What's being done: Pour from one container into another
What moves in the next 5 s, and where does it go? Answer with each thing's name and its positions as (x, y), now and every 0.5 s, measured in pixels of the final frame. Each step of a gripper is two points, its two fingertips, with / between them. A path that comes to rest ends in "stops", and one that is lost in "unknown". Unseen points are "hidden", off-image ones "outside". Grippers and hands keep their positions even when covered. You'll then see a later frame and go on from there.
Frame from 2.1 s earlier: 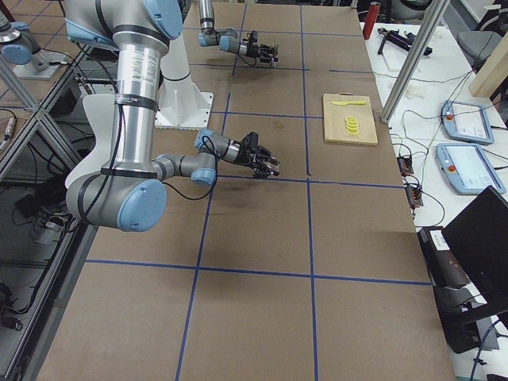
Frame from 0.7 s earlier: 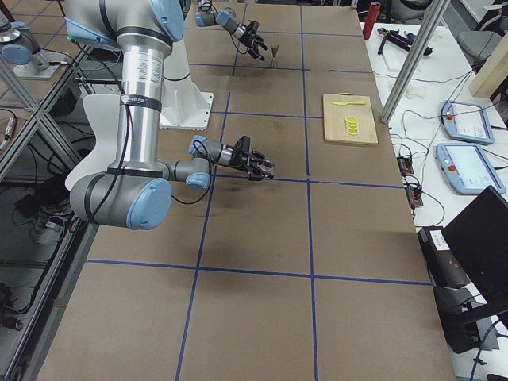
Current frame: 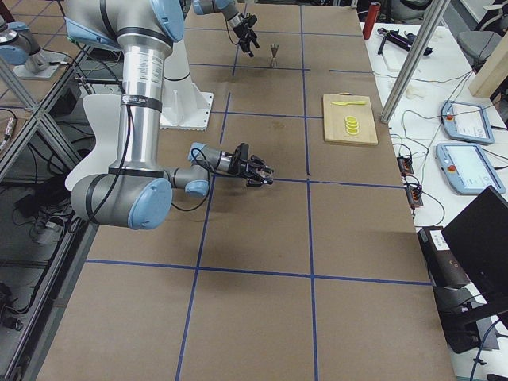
small clear glass cup: (268, 176) (264, 178) (262, 180) stops
robot's left gripper: (258, 52)/(252, 60) (254, 50)/(248, 58) (254, 50)/(247, 57) (254, 50)/(248, 57) (254, 50)/(248, 57) (254, 50)/(248, 57) (254, 50)/(248, 57) (254, 50)/(248, 57) (252, 51)/(245, 57) (245, 50)/(238, 56) (239, 48)/(232, 54)
robot's right gripper: (274, 173)/(273, 183) (270, 173)/(270, 183) (267, 176)/(267, 185) (267, 177)/(267, 186) (265, 170)/(265, 187) (265, 169)/(265, 186) (263, 174)/(263, 190) (259, 170)/(260, 187) (248, 175)/(249, 192) (232, 172)/(233, 189) (214, 164)/(215, 183)

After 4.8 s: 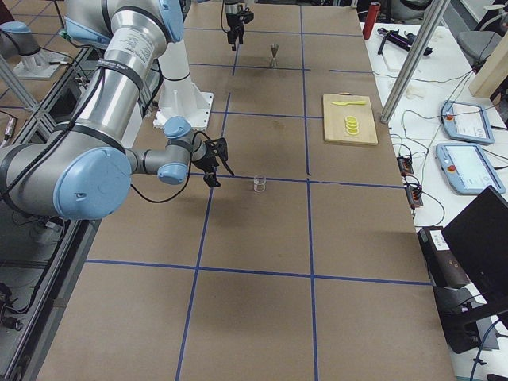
robot's left gripper: (241, 48)/(234, 54) (236, 47)/(230, 53) (253, 40)/(246, 47) (284, 25)/(277, 33) (315, 10)/(308, 19) (323, 1)/(318, 10) outside/(309, 4) outside/(292, 6) outside/(288, 5) stops
robot's right gripper: (218, 167)/(219, 186) (217, 156)/(216, 176) (232, 159)/(233, 178) (241, 164)/(244, 183) (254, 175)/(258, 196) (287, 195)/(293, 217) (306, 208)/(312, 235) (304, 215)/(307, 243) (300, 224)/(300, 252) (300, 229)/(299, 258) (299, 231)/(298, 261)

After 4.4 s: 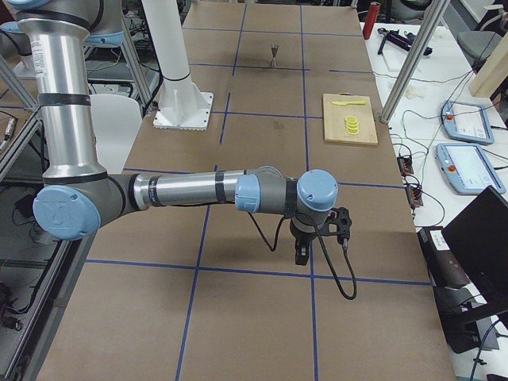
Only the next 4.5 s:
robot's right gripper: (299, 229)/(299, 258) (299, 231)/(298, 260) (297, 238)/(297, 267) (298, 239)/(297, 269) (301, 240)/(299, 270) (303, 249)/(301, 278) (303, 250)/(302, 279) (301, 251)/(300, 280) (294, 251)/(293, 280) (293, 252)/(293, 281)

